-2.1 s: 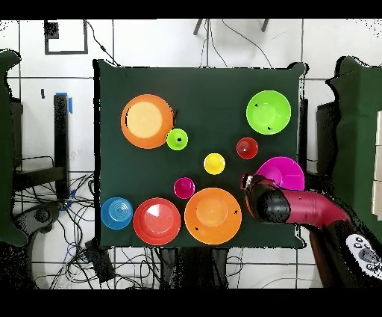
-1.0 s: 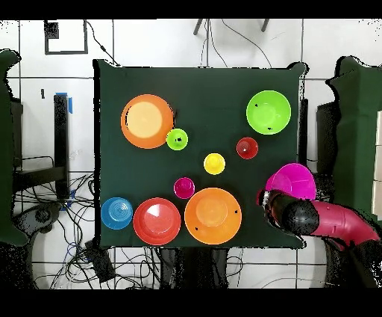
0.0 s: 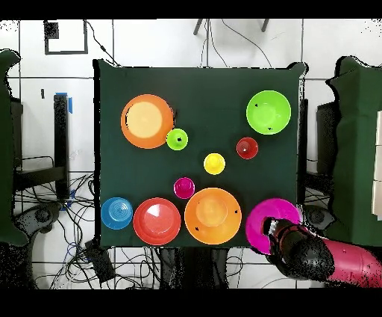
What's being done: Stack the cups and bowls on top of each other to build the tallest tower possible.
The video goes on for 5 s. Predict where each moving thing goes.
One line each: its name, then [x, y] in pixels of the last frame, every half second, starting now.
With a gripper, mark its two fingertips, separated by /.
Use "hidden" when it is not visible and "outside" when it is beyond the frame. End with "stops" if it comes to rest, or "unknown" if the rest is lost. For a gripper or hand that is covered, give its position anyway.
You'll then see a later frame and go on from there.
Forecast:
gripper: [276, 219]/[276, 219] [275, 217]/[275, 217] [272, 213]/[272, 213] [256, 204]/[256, 204] [249, 200]/[249, 200] [244, 195]/[244, 195] [241, 193]/[241, 193] [242, 193]/[242, 193] [245, 190]/[245, 190] [250, 181]/[250, 181] [250, 176]/[250, 176]

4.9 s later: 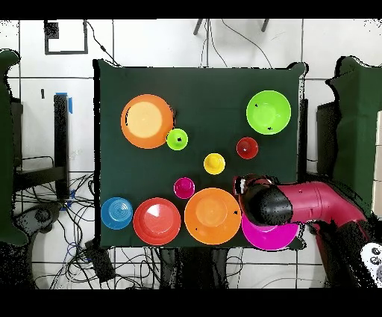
gripper: [250, 177]/[250, 177] [246, 175]/[259, 175] [248, 178]/[261, 179] [248, 176]/[260, 179] [252, 178]/[264, 183] [255, 180]/[266, 185] [251, 182]/[262, 187] [247, 182]/[257, 187] [246, 183]/[257, 189] [246, 182]/[256, 188] [245, 180]/[254, 185]

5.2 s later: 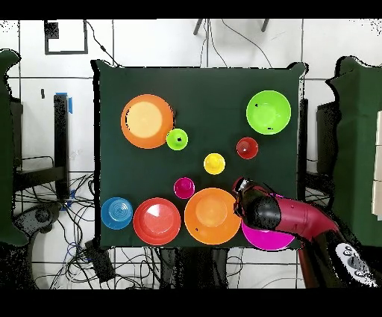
gripper: [244, 180]/[254, 186] [244, 179]/[253, 184] [243, 173]/[252, 179] [241, 173]/[250, 178] [242, 172]/[251, 178] [252, 166]/[262, 172] [267, 163]/[277, 169] [264, 170]/[274, 177] [262, 183]/[271, 191] [262, 192]/[270, 201] [259, 198]/[265, 208]

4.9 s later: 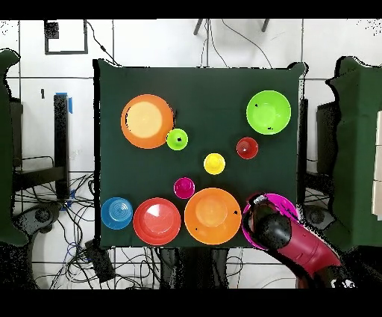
gripper: [260, 197]/[266, 207] [257, 201]/[263, 211] [256, 202]/[262, 211] [256, 201]/[262, 211] [251, 196]/[257, 206] [251, 194]/[256, 204] [251, 191]/[257, 201] [245, 195]/[250, 205] [243, 196]/[249, 206] [249, 196]/[252, 200] [253, 197]/[253, 197]

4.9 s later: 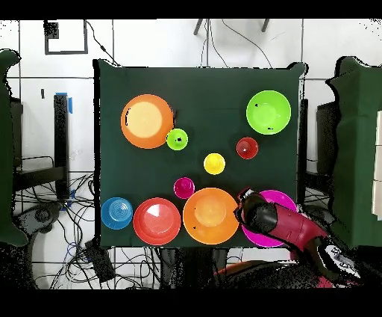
large magenta bowl: [269, 218] [270, 218] [274, 214] [276, 207] [274, 202] [267, 190] stops
gripper: [253, 197]/[254, 197] [255, 196]/[255, 196] [261, 191]/[261, 191] [266, 183]/[266, 183] [265, 177]/[265, 177] [264, 179]/[264, 179] [265, 184]/[265, 184] [266, 185]/[266, 185] [266, 185]/[266, 185] [265, 185]/[265, 185] [263, 186]/[263, 186]

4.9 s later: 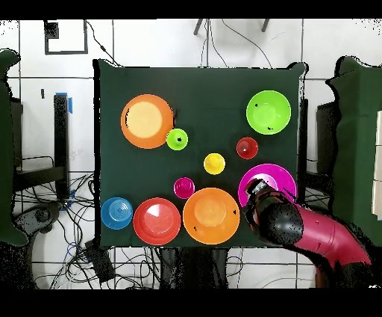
gripper: [264, 186]/[264, 186] [255, 189]/[255, 189] [248, 191]/[248, 191] [248, 190]/[248, 190] [247, 189]/[247, 189] [244, 189]/[244, 189] [244, 188]/[244, 188] [244, 189]/[244, 189] [246, 190]/[246, 190] [247, 186]/[247, 186] [251, 173]/[251, 173]

